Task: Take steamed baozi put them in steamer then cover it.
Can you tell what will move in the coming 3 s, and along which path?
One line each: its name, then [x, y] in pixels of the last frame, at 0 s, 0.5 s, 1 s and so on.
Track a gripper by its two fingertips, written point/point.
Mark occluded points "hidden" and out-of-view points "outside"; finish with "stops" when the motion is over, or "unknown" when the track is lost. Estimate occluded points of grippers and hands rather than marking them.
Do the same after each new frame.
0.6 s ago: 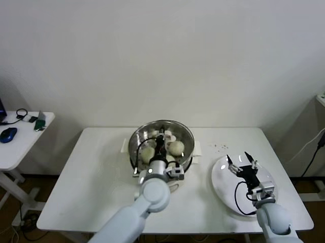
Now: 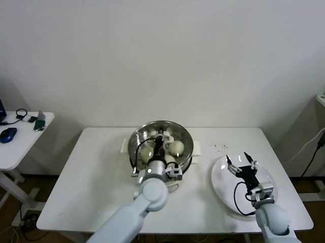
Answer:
robot's left gripper: [161, 127]/[161, 128] [162, 128]/[162, 130] [161, 123]/[162, 133] [152, 123]/[156, 138] [123, 129]/[136, 143] [88, 144]/[111, 151] [75, 165]/[99, 166]

